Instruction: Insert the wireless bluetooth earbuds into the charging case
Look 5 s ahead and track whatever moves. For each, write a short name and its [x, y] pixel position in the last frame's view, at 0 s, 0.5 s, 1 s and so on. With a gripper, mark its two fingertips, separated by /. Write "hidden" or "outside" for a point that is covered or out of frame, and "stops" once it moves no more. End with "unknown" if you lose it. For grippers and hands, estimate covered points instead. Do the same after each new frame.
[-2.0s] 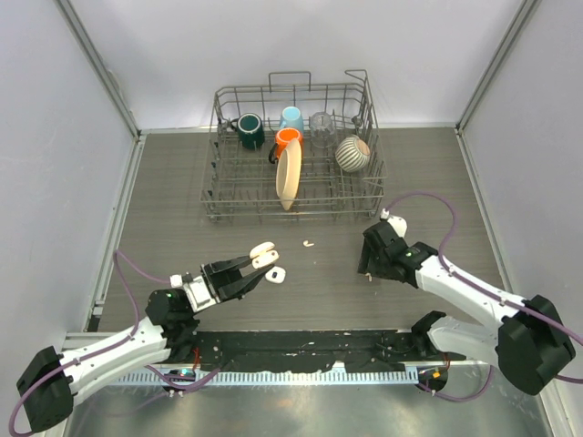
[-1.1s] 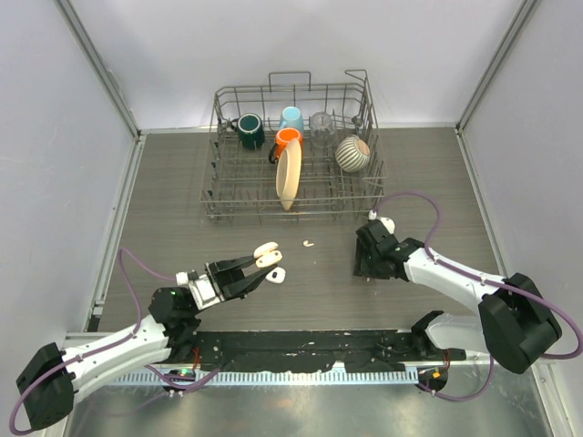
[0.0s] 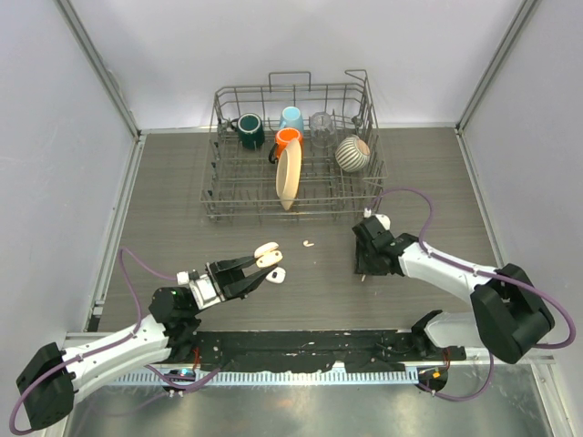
cream wireless earbud: [363, 277] [363, 277] [363, 277] [363, 277] [363, 277] [363, 277] [363, 277] hidden hidden [295, 237] [281, 243]
robot's right gripper: [359, 270]/[369, 271] [359, 270]/[369, 271] [359, 270]/[368, 271] [359, 271]/[368, 271] [358, 271]/[368, 271] [359, 272]/[368, 272] [361, 271]/[367, 271] [346, 251]/[352, 251] [326, 231]/[333, 229] [287, 240]/[294, 235] [278, 244]/[284, 239]

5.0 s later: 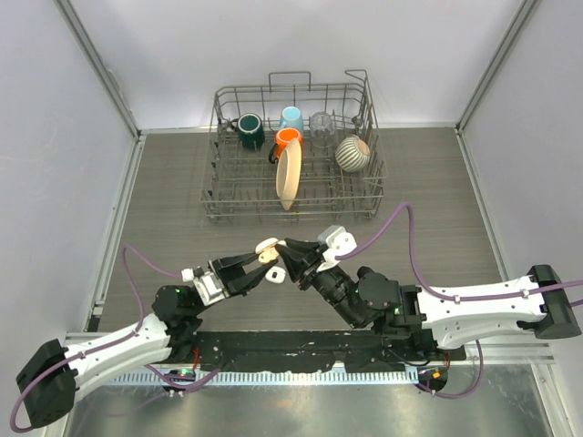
cream wireless earbud: [281, 243] [274, 250] [273, 249] [273, 249] [274, 250] [274, 250] [275, 251] [275, 252] [275, 253] [270, 252] [265, 250]
robot's right gripper: [277, 244]/[283, 239] [270, 250]/[277, 245] [274, 246]/[281, 241] [274, 246]/[280, 241] [270, 249]/[277, 244] [272, 250]/[278, 245] [274, 249]/[280, 243] [275, 250]/[282, 244] [273, 255]/[279, 249] [292, 235]/[322, 217] [277, 244]/[294, 234]

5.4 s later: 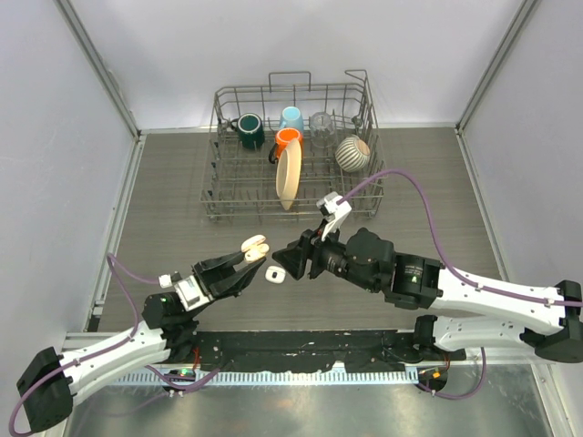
robot's right gripper: [274, 255]/[287, 245] [273, 253]/[285, 244] [269, 253]/[281, 244] [263, 254]/[284, 240] [254, 257]/[269, 248] [252, 265]/[263, 258] [255, 258]/[261, 254] [255, 257]/[261, 252] [253, 261]/[265, 251] [276, 245]/[293, 233] [306, 232]/[333, 230]

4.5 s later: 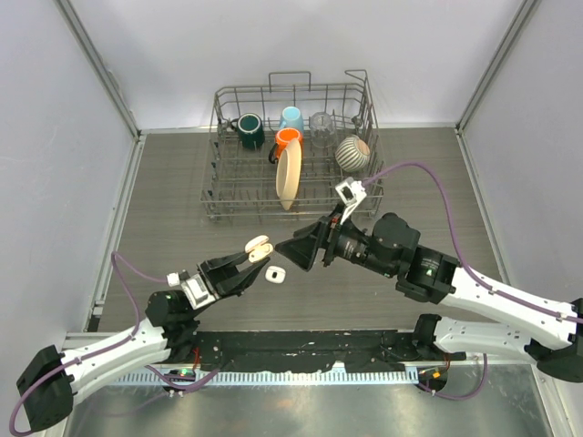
cream earbud charging case: [259, 249] [255, 249] [250, 251] [244, 252] stops
cream wireless earbud: [265, 249] [262, 250] [256, 251] [251, 252] stops
robot's left gripper: [263, 248]/[269, 257] [260, 248]/[266, 257] [255, 249]/[261, 258] [249, 250]/[254, 259] [249, 250]/[254, 259] [248, 250]/[254, 259] [248, 250]/[254, 259] [248, 249]/[254, 258] [249, 249]/[255, 258] [249, 250]/[254, 259] [244, 251]/[250, 260]
robot's right gripper: [277, 245]/[294, 233] [306, 233]/[333, 231] [301, 252]/[318, 249] [297, 250]/[312, 243] [297, 245]/[310, 239] [301, 244]/[306, 242] [314, 252]/[317, 251] [326, 268]/[330, 269] [318, 267]/[332, 267] [316, 262]/[332, 262] [318, 266]/[333, 266]

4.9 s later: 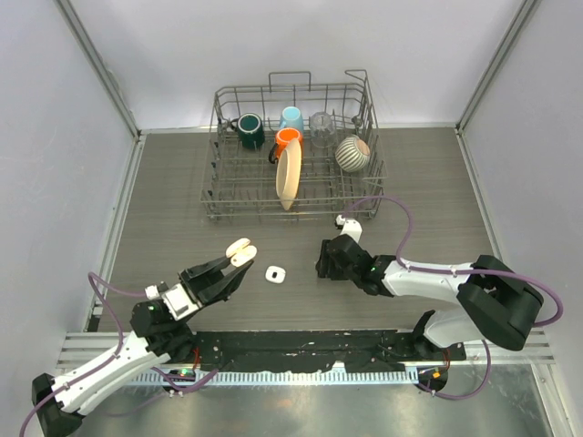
cream wireless earbud: hidden hidden hidden [329, 278] [329, 278] [329, 278] [329, 278] [329, 278] hidden [310, 239] [275, 241]
robot's right gripper: [318, 266]/[333, 266] [318, 271]/[332, 272] [320, 274]/[335, 275] [324, 270]/[339, 269] [325, 270]/[335, 269] [325, 271]/[334, 271] [325, 270]/[333, 270] [326, 270]/[332, 270] [325, 263]/[331, 263] [313, 230]/[317, 229] [271, 241]/[275, 237]

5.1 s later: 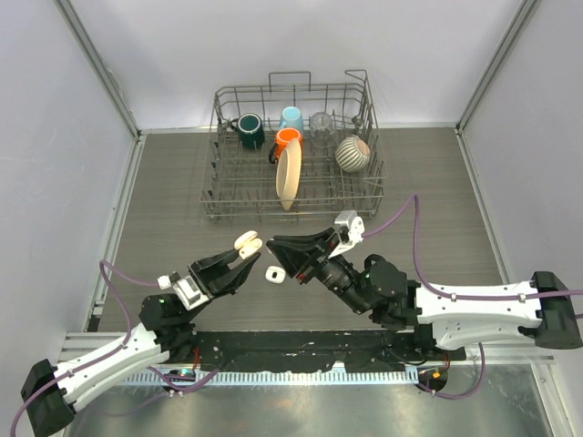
cream earbud charging case: [248, 245] [248, 245] [248, 245] [249, 244] [251, 244] [251, 243] [251, 242] [255, 245] [262, 251] [269, 261] [273, 268]
cream wireless earbud: [255, 245] hidden hidden hidden hidden hidden hidden hidden hidden [273, 259] hidden
cream wireless earbud: [271, 241] hidden hidden hidden hidden hidden hidden hidden hidden [264, 264] hidden
robot's left gripper: [253, 244]/[259, 252] [253, 244]/[260, 252] [254, 245]/[260, 253] [256, 245]/[261, 254] [257, 244]/[263, 253] [257, 243]/[262, 252] [255, 243]/[261, 251] [257, 244]/[262, 253] [264, 249]/[269, 258] [274, 263]/[278, 273] [275, 263]/[279, 273]
robot's right gripper: [269, 240]/[273, 236] [248, 238]/[253, 234] [240, 244]/[245, 239] [241, 242]/[246, 237] [244, 241]/[249, 236] [245, 243]/[250, 237] [245, 244]/[250, 238] [243, 247]/[260, 232] [253, 241]/[270, 223] [269, 215]/[293, 206] [271, 246]/[285, 239]

